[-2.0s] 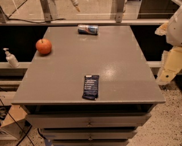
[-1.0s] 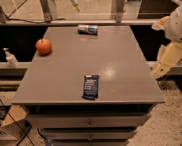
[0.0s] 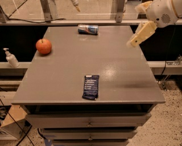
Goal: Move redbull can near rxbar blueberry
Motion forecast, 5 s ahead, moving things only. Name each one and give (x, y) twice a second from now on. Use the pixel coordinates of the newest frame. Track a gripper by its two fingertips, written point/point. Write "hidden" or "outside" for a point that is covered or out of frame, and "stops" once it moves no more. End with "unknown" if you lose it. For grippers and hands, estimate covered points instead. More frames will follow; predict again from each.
robot gripper: (128, 46)/(136, 9) (124, 46)/(132, 9) (117, 44)/(125, 10) (108, 42)/(118, 11) (100, 40)/(111, 13) (96, 39)/(109, 14) (96, 38)/(109, 14) (92, 39)/(107, 17) (88, 38)/(103, 19) (85, 38)/(100, 21) (84, 37)/(99, 23)

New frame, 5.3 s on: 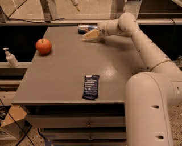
redbull can: (88, 30) (88, 30) (88, 32) (89, 29) (93, 28) (94, 31) (92, 33) (94, 43) (94, 55) (93, 64) (92, 67)
robot gripper: (84, 37)/(98, 24) (89, 35)/(96, 27) (92, 34)/(96, 28) (94, 32)/(98, 25) (98, 31)/(104, 22) (99, 35)/(104, 25) (97, 36)/(103, 26) (99, 46)/(104, 36) (100, 59)/(104, 49) (99, 68)/(103, 57) (99, 71)/(102, 61)

